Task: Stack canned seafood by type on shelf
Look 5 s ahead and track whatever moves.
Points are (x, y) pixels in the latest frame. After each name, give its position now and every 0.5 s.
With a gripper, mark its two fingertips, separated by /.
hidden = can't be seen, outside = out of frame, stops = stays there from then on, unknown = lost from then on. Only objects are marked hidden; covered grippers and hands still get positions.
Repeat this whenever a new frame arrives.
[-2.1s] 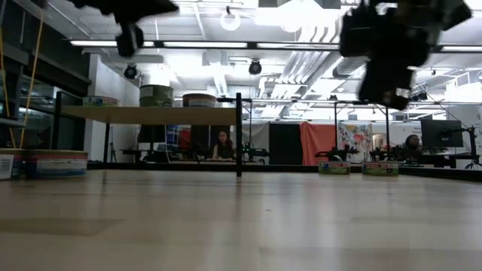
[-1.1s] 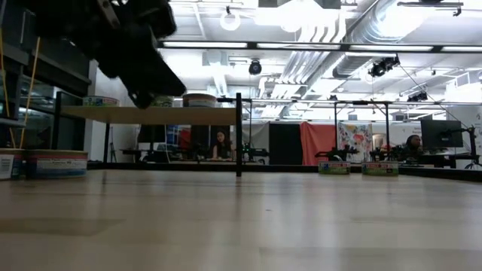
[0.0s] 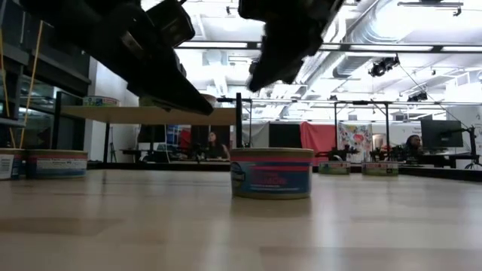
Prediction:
blue and pink salmon can: (272, 173) (269, 173) (266, 172) (244, 164) (213, 153) (216, 153) (232, 153) (242, 148) (226, 115) (209, 82) (200, 65)
robot's left gripper: (210, 100)/(210, 100) (225, 122)/(225, 122) (231, 137)/(231, 137) (221, 157)/(221, 157) (190, 177)/(190, 177) (131, 137)/(131, 137) (134, 115)/(134, 115) (137, 112)/(137, 112) (159, 8)/(159, 8) outside outside
robot's right gripper: (253, 90)/(253, 90) (357, 181)/(357, 181) (307, 167)/(307, 167) (286, 138)/(286, 138) (246, 79)/(246, 79) (233, 24)/(226, 34) (247, 106)/(221, 114) (250, 157)/(229, 146) (197, 61)/(191, 57) (199, 35)/(201, 26) (197, 71)/(198, 61)

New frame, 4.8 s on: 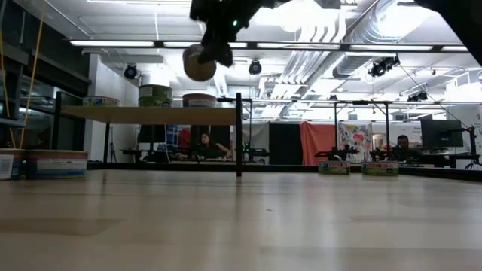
blue and pink salmon can: (200, 62) (200, 69) (200, 76) (200, 81) (200, 82) (198, 85) stops
robot's right gripper: (199, 60)/(200, 50) (197, 79)/(198, 66) (197, 84)/(199, 72) (198, 87)/(201, 75) (196, 88)/(201, 73) (196, 89)/(203, 70) (197, 64)/(208, 49) (245, 70)/(249, 70) (383, 148)/(363, 158) (330, 115)/(324, 125) (309, 120)/(309, 120)

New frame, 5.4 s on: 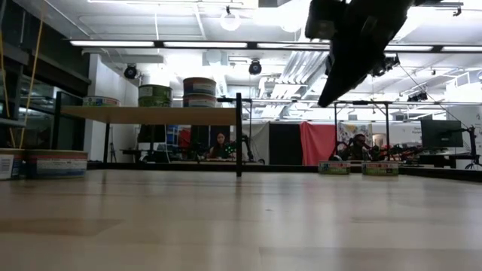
green and white tuna can: hidden hidden hidden (37, 175) (139, 175) (203, 175) (209, 175) (210, 175) stops
robot's left gripper: outside (182, 150)/(182, 150) (103, 101)/(103, 101) outside (94, 151)/(94, 151) (198, 118)/(198, 118) (178, 142)/(178, 142) (184, 142)/(184, 142) (182, 152)/(182, 152) (184, 151)/(184, 151) (187, 149)/(187, 149)
robot's right gripper: (320, 106)/(320, 106) (321, 93)/(321, 93) (322, 84)/(322, 84) (314, 80)/(314, 80) (314, 80)/(314, 80) (315, 80)/(315, 80) (275, 156)/(275, 156) (268, 176)/(268, 176) (252, 164)/(252, 164) (259, 173)/(259, 173) (249, 174)/(249, 174)

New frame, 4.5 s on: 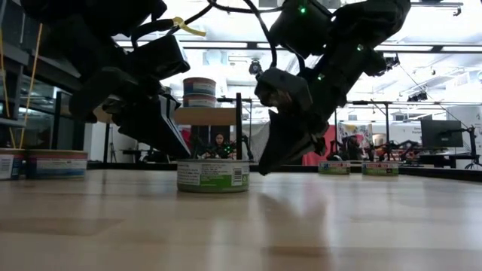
green and white tuna can: (213, 175) (213, 175) (191, 156) (165, 151) (166, 151) (189, 152) (205, 153) (202, 152) (197, 151) (197, 151) (208, 148)
robot's left gripper: (184, 151)/(184, 151) (187, 149)/(187, 149) (181, 154)/(181, 154) (166, 165)/(166, 165) (144, 100)/(144, 100) (138, 31)/(138, 31) (158, 32)/(158, 30) (157, 45)/(150, 17) (176, 106)/(175, 78) (176, 133)/(182, 118) (181, 137)/(186, 131)
robot's right gripper: (259, 173)/(259, 173) (249, 174)/(249, 174) (222, 141)/(222, 141) (194, 95)/(194, 95) (189, 47)/(188, 60) (209, 106)/(195, 114) (226, 96)/(210, 105) (249, 108)/(234, 110) (287, 74)/(280, 79) (335, 84)/(334, 89) (330, 80)/(333, 85)

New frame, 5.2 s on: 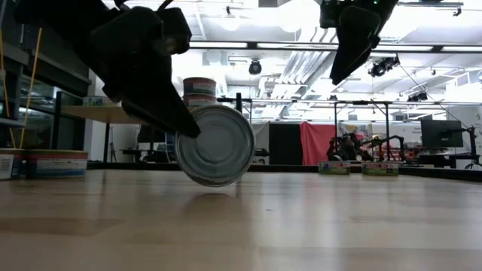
green and white tuna can: (215, 146) (209, 93) (139, 31) (114, 60) (94, 83) (97, 81) (99, 81) (99, 82) (101, 85) stops
robot's left gripper: (192, 127)/(194, 122) (190, 76)/(191, 69) (125, 18)/(129, 18) (96, 46)/(98, 52) (88, 60)/(88, 69) (89, 65)/(89, 74) (80, 74)/(76, 83) (80, 75)/(77, 85) (84, 72)/(78, 87) (87, 66)/(82, 81) (81, 61)/(80, 76)
robot's right gripper: (330, 80)/(333, 85) (325, 77)/(329, 83) (312, 69)/(318, 78) (308, 66)/(315, 76) (305, 64)/(313, 75) (306, 64)/(313, 74) (304, 63)/(311, 73) (303, 62)/(309, 72) (303, 61)/(309, 72) stops

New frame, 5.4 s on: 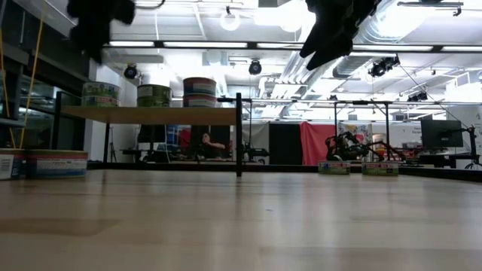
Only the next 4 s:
blue and pink salmon can: (56, 164) (56, 164) (56, 164) (56, 164) (94, 165) (189, 167) (283, 170) (302, 171) (302, 171)
robot's left gripper: (101, 59)/(107, 40) (108, 21)/outside (96, 74)/(103, 30) (55, 126)/(55, 126) (66, 147)/(66, 147) (196, 160)/(196, 160) (298, 115)/(298, 115) (267, 128)/(267, 128) (270, 132)/(270, 132)
robot's right gripper: (300, 58)/(306, 70) (306, 62)/(311, 74) (304, 60)/(309, 72) (301, 61)/(309, 74) (299, 60)/(308, 75) (352, 70)/(356, 83) (375, 107)/(382, 121) (366, 161)/(366, 161) (339, 174)/(339, 174)

